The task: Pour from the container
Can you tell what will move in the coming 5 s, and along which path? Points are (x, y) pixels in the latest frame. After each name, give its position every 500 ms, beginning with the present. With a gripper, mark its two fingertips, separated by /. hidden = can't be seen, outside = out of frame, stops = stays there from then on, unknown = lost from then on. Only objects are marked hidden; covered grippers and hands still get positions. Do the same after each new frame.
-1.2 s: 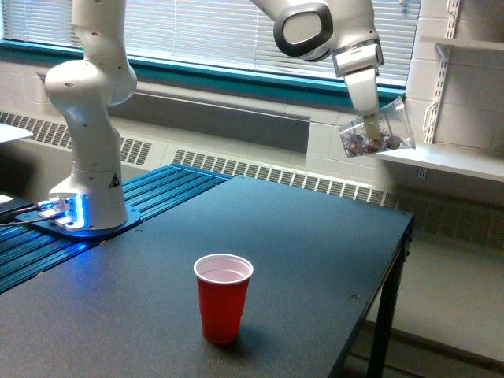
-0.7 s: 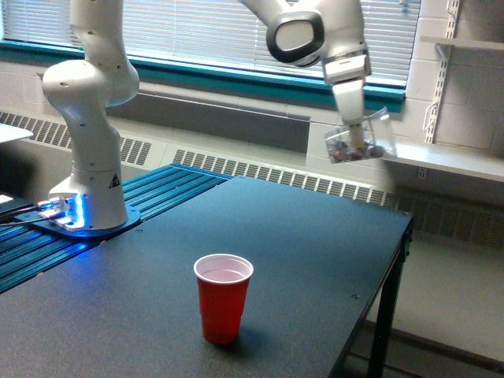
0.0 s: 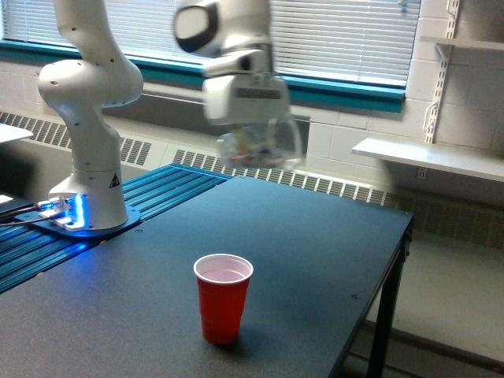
clear plastic cup: (261, 146) (226, 166) (198, 189) (201, 204) (210, 213) (213, 218) (213, 223) (215, 226) stops
wrapped candies: (254, 156) (220, 175) (194, 196) (198, 211) (208, 219) (210, 224) (210, 228) (212, 227) (214, 226) (214, 232) (213, 239)
robot gripper: (243, 152)/(271, 143) (202, 171)/(237, 162) (170, 193)/(210, 184) (172, 208)/(213, 198) (182, 216)/(223, 203) (185, 220)/(225, 205) (187, 224)/(225, 207) (190, 226)/(229, 210) stops

